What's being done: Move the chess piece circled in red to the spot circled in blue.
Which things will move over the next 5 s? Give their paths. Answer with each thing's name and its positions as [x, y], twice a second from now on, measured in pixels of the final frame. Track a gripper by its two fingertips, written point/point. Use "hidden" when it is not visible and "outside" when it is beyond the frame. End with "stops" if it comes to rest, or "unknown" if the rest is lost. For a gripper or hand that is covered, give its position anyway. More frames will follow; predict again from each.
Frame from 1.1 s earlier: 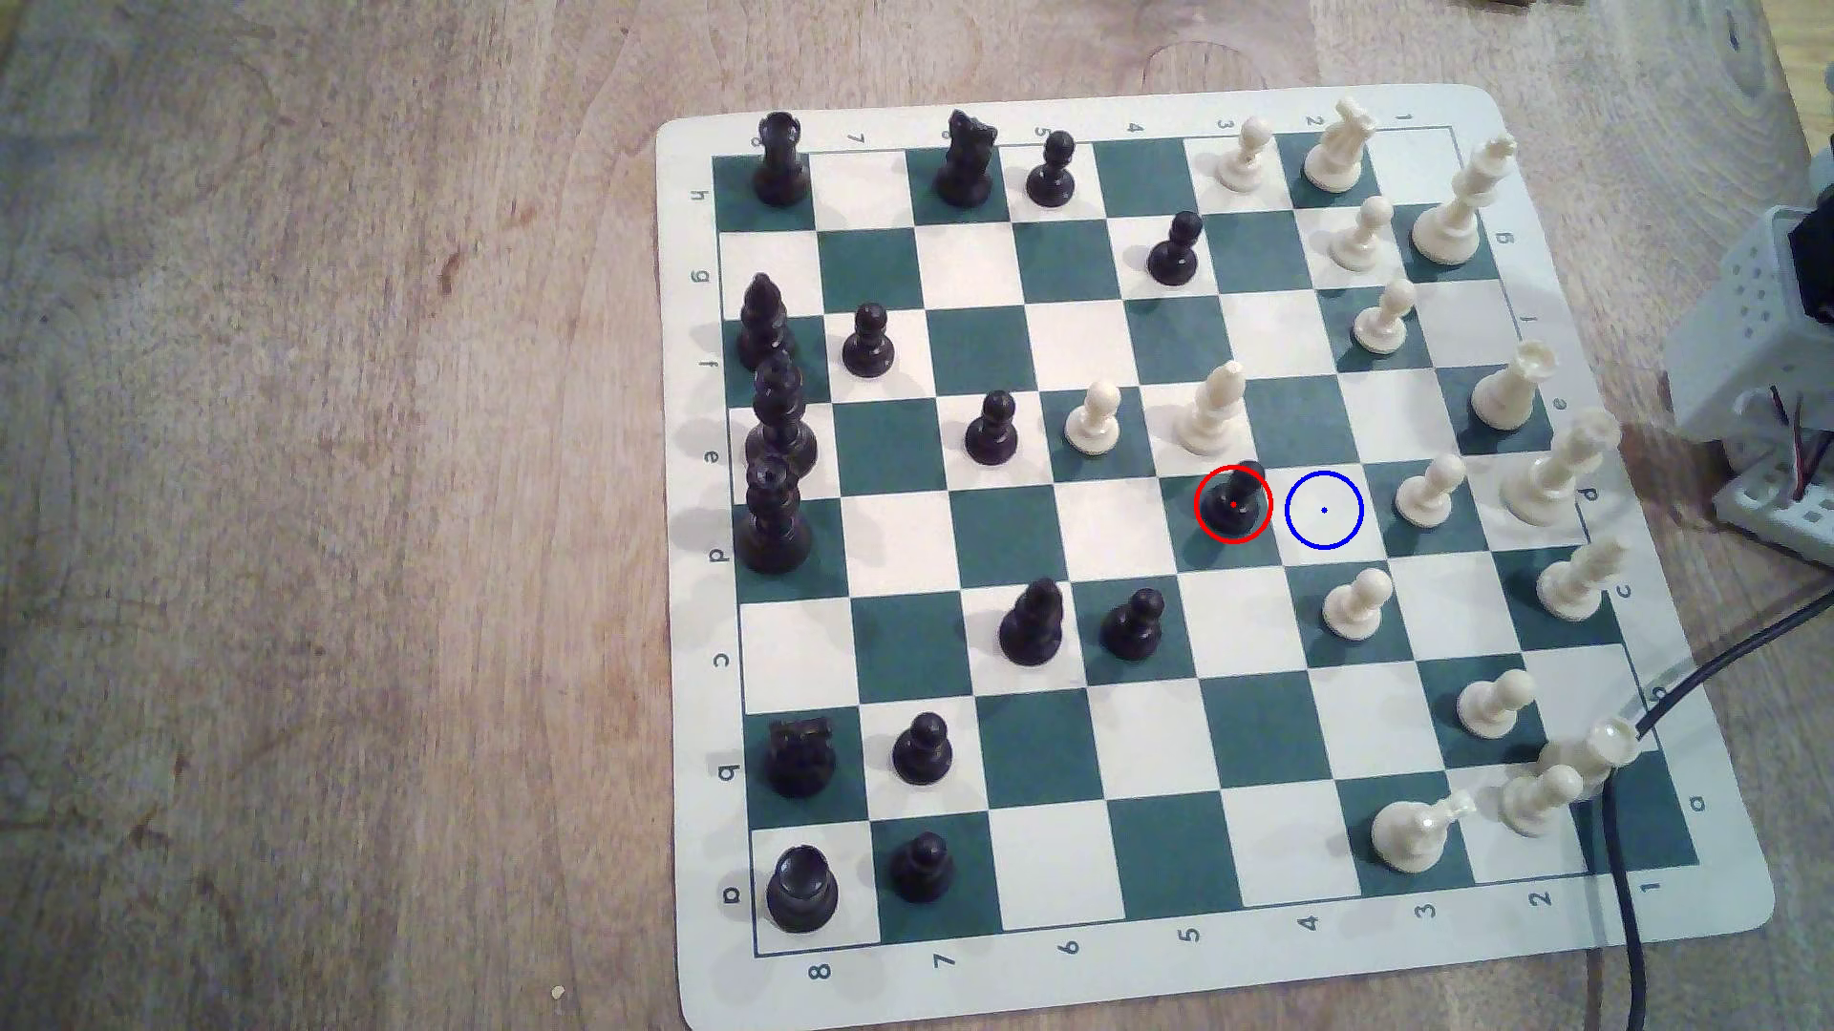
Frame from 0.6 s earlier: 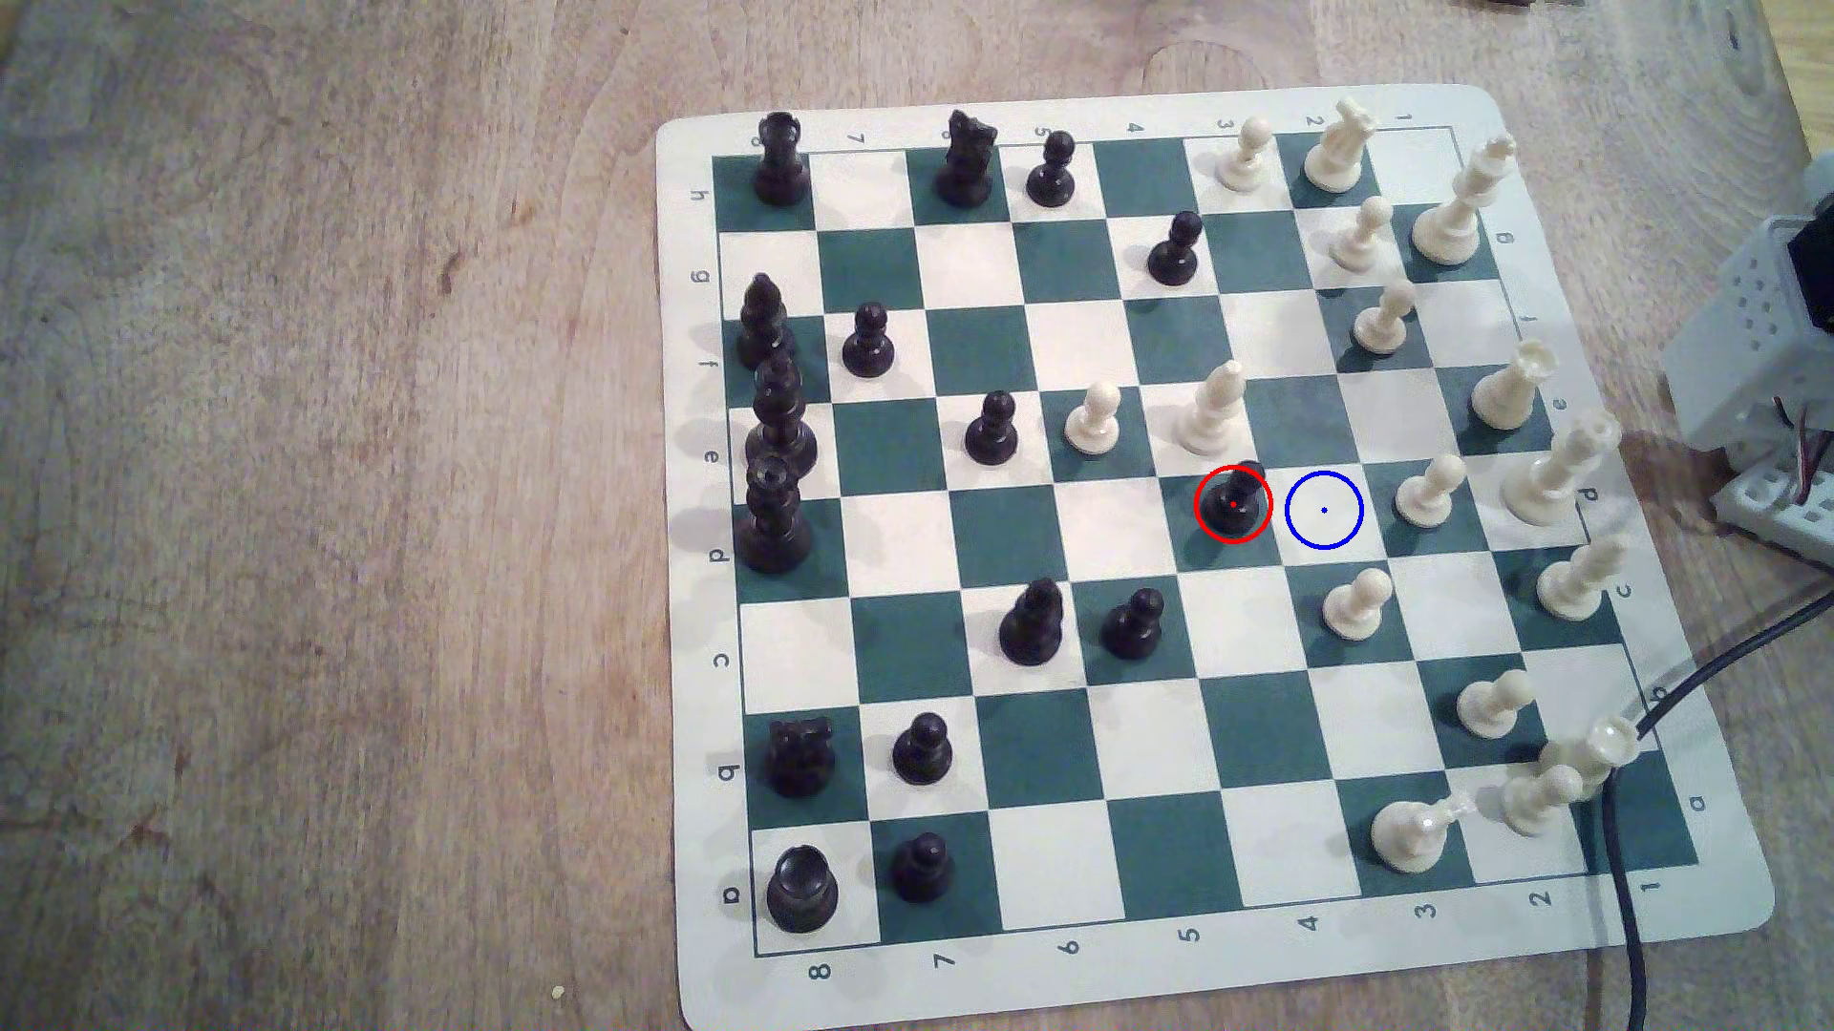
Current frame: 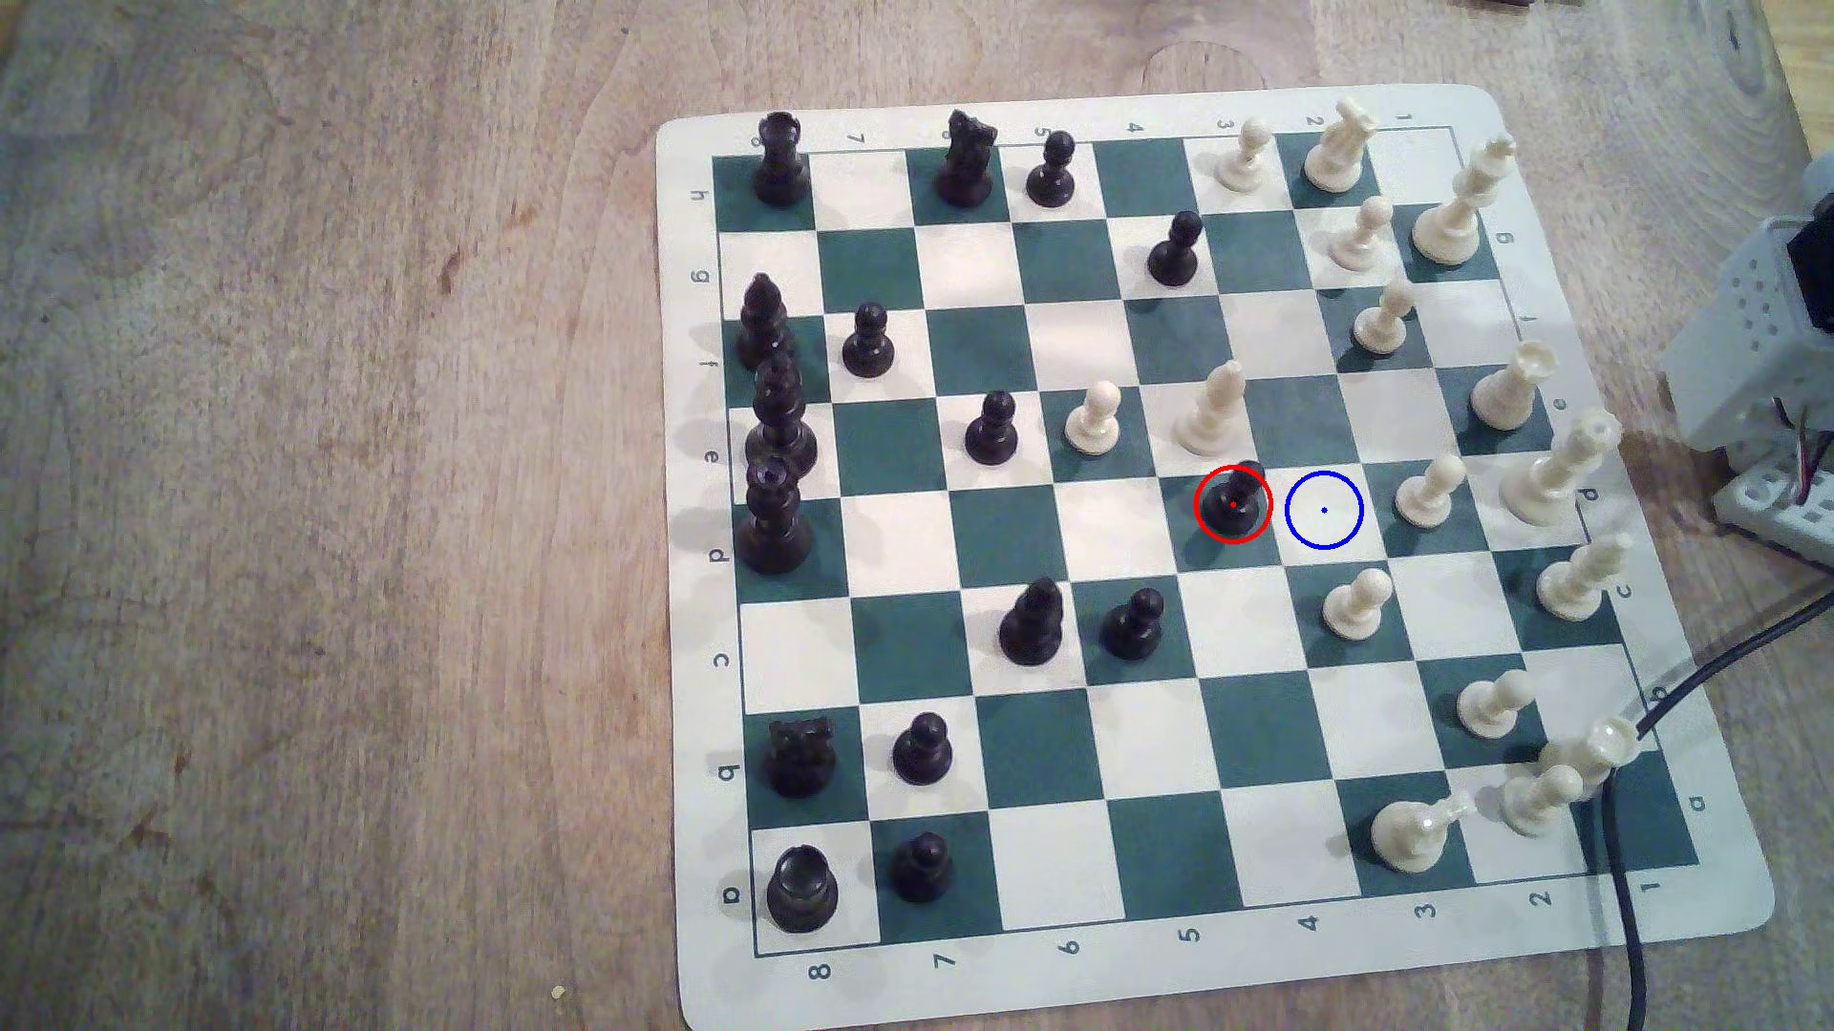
black pawn: [1235, 498] [1235, 498] [1235, 498] [1235, 498] [1235, 498] [1235, 498] [1235, 498] [1235, 498] [1235, 498] [1235, 484] [1276, 450]
gripper: outside [1623, 61]/[1622, 60] [1582, 388]/[1582, 387] [1487, 529]/[1487, 528] [1360, 547]/[1359, 539] [1309, 552]/[1304, 516] [1290, 542]/[1285, 500] [1253, 514]/[1250, 469] [1232, 500]/[1230, 458] [1237, 499]/[1236, 485] [1261, 450]/[1259, 436]

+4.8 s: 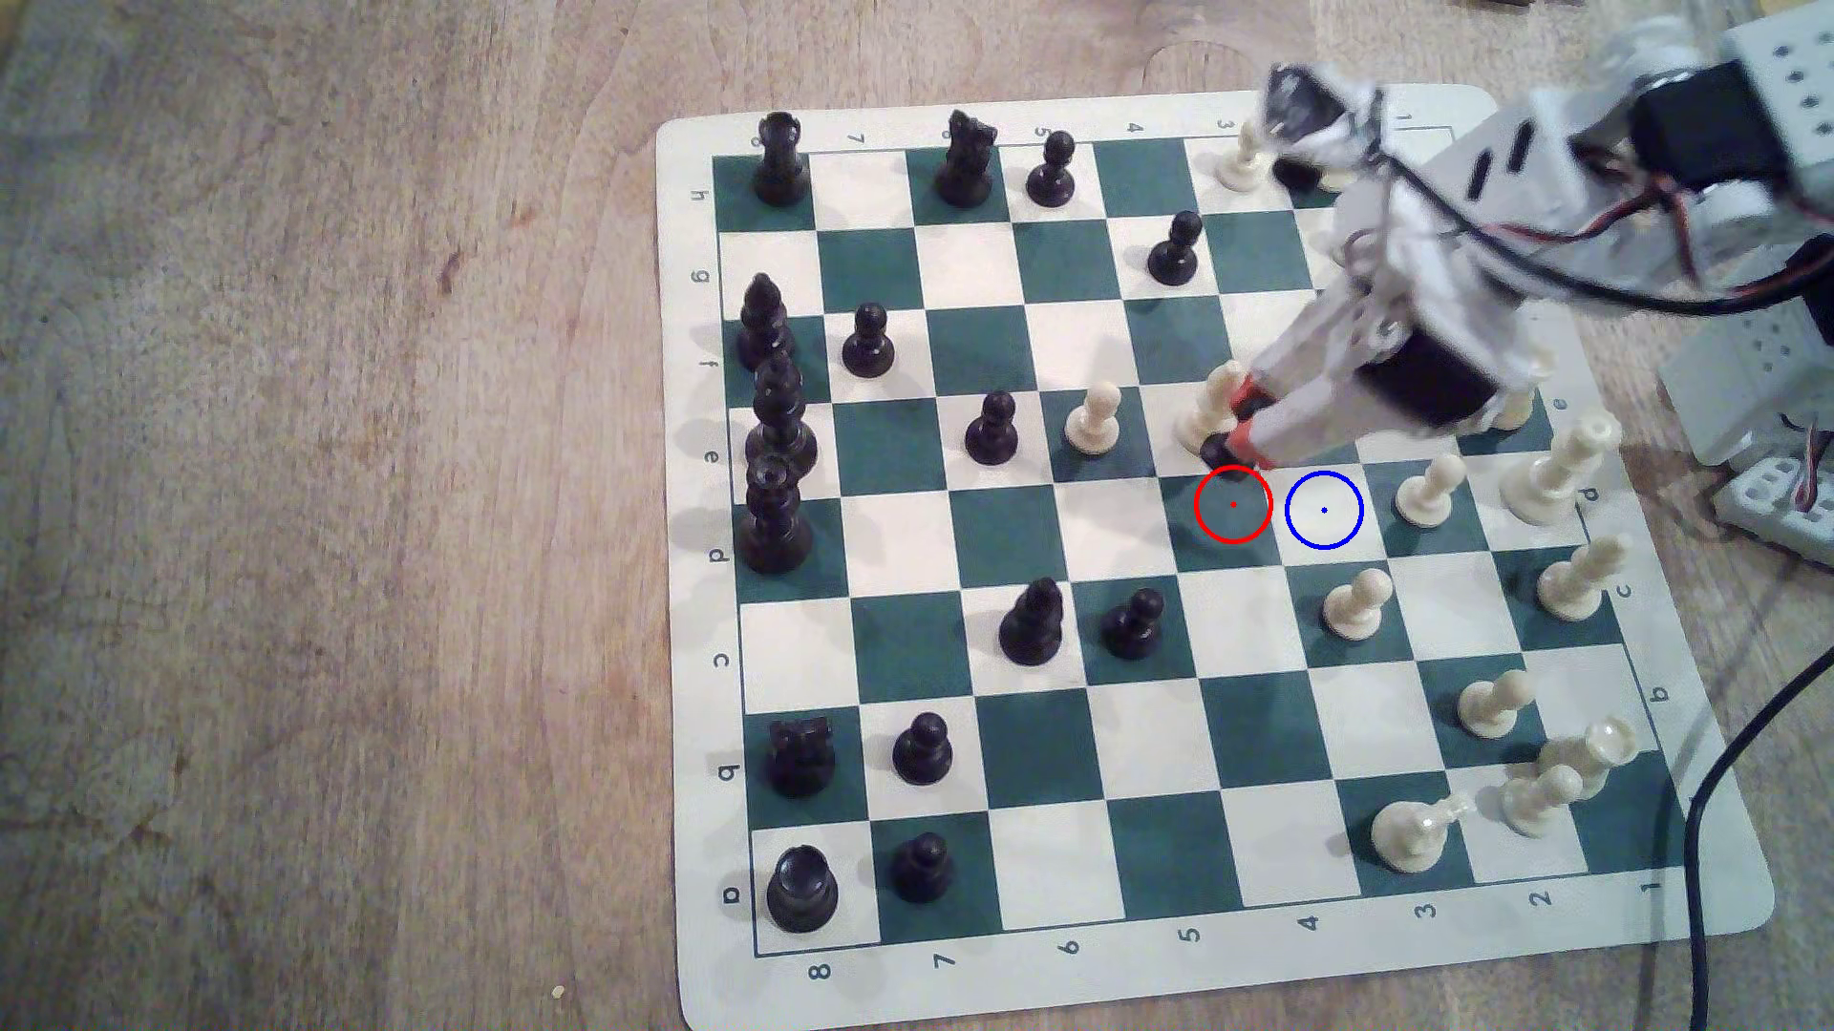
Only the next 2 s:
black pawn: [1235, 438] [1338, 467] [1361, 498] [1345, 502] [1330, 497]
gripper: [1235, 464]/[1234, 450] [1334, 476]/[1331, 461] [1370, 523]/[1366, 509] [1342, 528]/[1339, 513] [1324, 519]/[1321, 505]

